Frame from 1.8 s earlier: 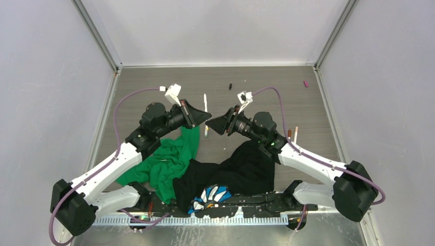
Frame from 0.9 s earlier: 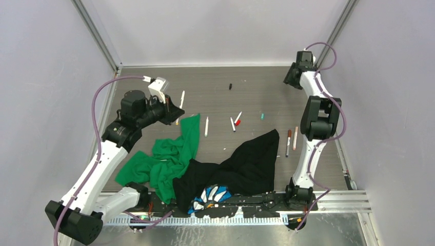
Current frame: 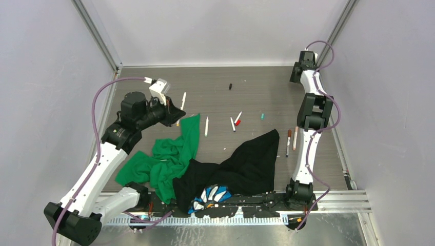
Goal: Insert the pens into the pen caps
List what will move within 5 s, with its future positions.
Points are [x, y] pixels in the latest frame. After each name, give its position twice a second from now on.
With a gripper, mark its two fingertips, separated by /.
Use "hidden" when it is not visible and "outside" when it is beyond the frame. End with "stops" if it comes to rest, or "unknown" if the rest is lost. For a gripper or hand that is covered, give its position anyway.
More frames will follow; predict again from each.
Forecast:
magenta pen cap: hidden hidden hidden hidden hidden hidden [268, 109] [247, 125] [247, 130] hidden hidden
robot's right gripper: [297, 82]/[310, 84] [300, 79]/[313, 80] [301, 80]/[313, 81] [301, 82]/[309, 83] [301, 86]/[305, 86] [298, 94]/[300, 95] [265, 110]/[266, 110] [247, 124]/[248, 124] [245, 129]/[251, 127] [248, 132]/[258, 130] [252, 128]/[262, 126]

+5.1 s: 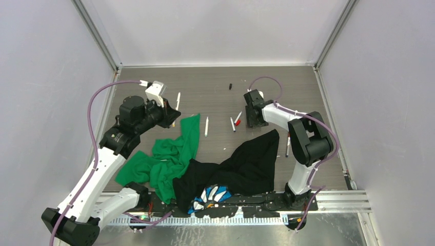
white pen with yellow end: [177, 109] [177, 109] [177, 109] [177, 109] [177, 110] [183, 112] [200, 123] [202, 125] stops
magenta pen cap: hidden [250, 123] [250, 124] [250, 124] [250, 124] [248, 121] [221, 108] [217, 101] [213, 101] [210, 102] [209, 102]
robot's left gripper: [179, 112]/[179, 112] [178, 112]/[179, 112] [179, 112]/[179, 112] [179, 112]/[179, 113] [179, 113]/[180, 113] [186, 115]/[186, 115] [204, 127]/[204, 128] stops
robot's right gripper: [254, 126]/[263, 125] [253, 119]/[260, 119] [247, 121]/[253, 122] [250, 120]/[256, 121] [253, 121]/[254, 121] [250, 117]/[251, 118] [222, 102]/[223, 102] [220, 93]/[220, 93] [214, 96]/[215, 95] stops

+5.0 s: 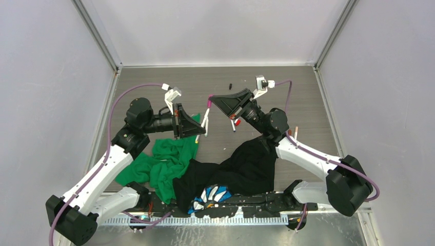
white pen with yellow end: [203, 126] [203, 125] [201, 127] [199, 130] [199, 127] [199, 129] [199, 130] [198, 133] [196, 140] [196, 146] [214, 136]
magenta pen cap: [209, 102] [209, 103] [206, 108] [203, 113] [203, 111] [203, 114] [203, 116] [202, 118] [200, 125] [199, 132] [211, 126]
robot's left gripper: [206, 130]/[206, 130] [205, 129]/[205, 129] [204, 130]/[204, 130] [202, 132]/[202, 132] [202, 130]/[202, 130] [202, 131]/[203, 132] [202, 132]/[203, 132] [201, 134]/[202, 135] [200, 141]/[200, 142] [197, 148]/[197, 148] [195, 127]/[201, 140]
robot's right gripper: [211, 96]/[211, 96] [210, 97]/[211, 97] [207, 104]/[207, 104] [204, 109]/[205, 109] [205, 107]/[210, 100] [201, 106]/[206, 101] [202, 107]/[202, 107] [200, 113]/[200, 112] [198, 121]/[199, 120] [195, 129]/[195, 128] [217, 115]/[219, 114]

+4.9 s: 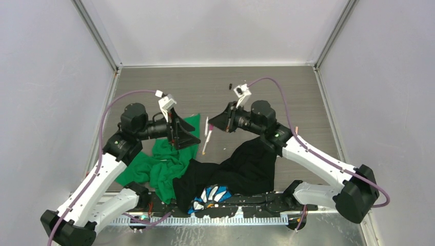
white pen with yellow end: [207, 140] [263, 115] [284, 136] [284, 144] [285, 144] hidden hidden hidden hidden hidden [285, 144]
magenta pen cap: [211, 126] hidden [285, 125] [284, 132] [286, 133] hidden hidden hidden hidden hidden hidden
short white pen: hidden [232, 124] [232, 124] [232, 124] [232, 124] [232, 124] [232, 124] [232, 125] [231, 126] [224, 123] [208, 115]
robot's left gripper: [196, 130]/[201, 140] [166, 109]/[184, 116] [153, 110]/[174, 112] [153, 111]/[174, 113] [152, 111]/[173, 112] [151, 110]/[172, 112] [150, 111]/[172, 112] [151, 111]/[172, 112] [151, 111]/[172, 112] [162, 114]/[181, 113] [189, 119]/[199, 116]
robot's right gripper: [210, 119]/[212, 119] [272, 100]/[275, 100] [286, 122]/[289, 122] [283, 129]/[291, 129] [267, 114]/[278, 115] [232, 123]/[237, 123] [229, 116]/[233, 116] [229, 119]/[233, 118] [231, 120]/[233, 120] [225, 118]/[227, 118] [206, 109]/[207, 109]

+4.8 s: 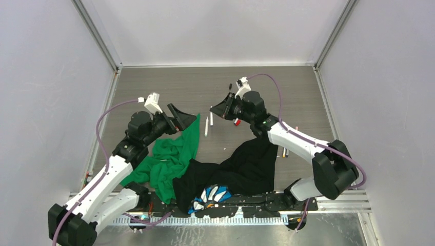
short white pen: [211, 116] [199, 113] [196, 112] [178, 100] [160, 102] stops
robot's left gripper: [183, 120]/[195, 116] [196, 121]/[203, 118] [202, 119]/[202, 119] [182, 106]/[182, 106] [163, 109]/[163, 109] stops
robot's right gripper: [211, 109]/[213, 109] [200, 106]/[201, 106] [199, 107]/[200, 107] [213, 107]/[224, 108] [239, 123]/[247, 124] [238, 119]/[245, 120] [238, 119]/[244, 119] [239, 120]/[245, 120] [244, 123]/[250, 123] stops

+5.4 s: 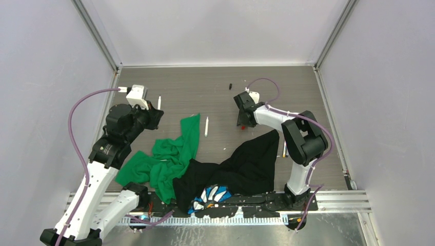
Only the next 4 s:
short white pen: [159, 105] [159, 105] [166, 107] [194, 117] stops
red pen cap: [243, 126] [244, 126] [245, 123] [218, 102] [210, 102] [203, 103] [200, 104] stops
robot's left gripper: [161, 111]/[162, 111] [161, 111]/[162, 111] [168, 113]/[169, 113] [197, 124]/[197, 125] stops
robot's right gripper: [242, 124]/[248, 125] [244, 124]/[248, 124] [244, 119]/[247, 120] [219, 95]/[221, 95] [207, 92]/[207, 91] [202, 96]/[203, 95] [200, 99]/[200, 97] stops

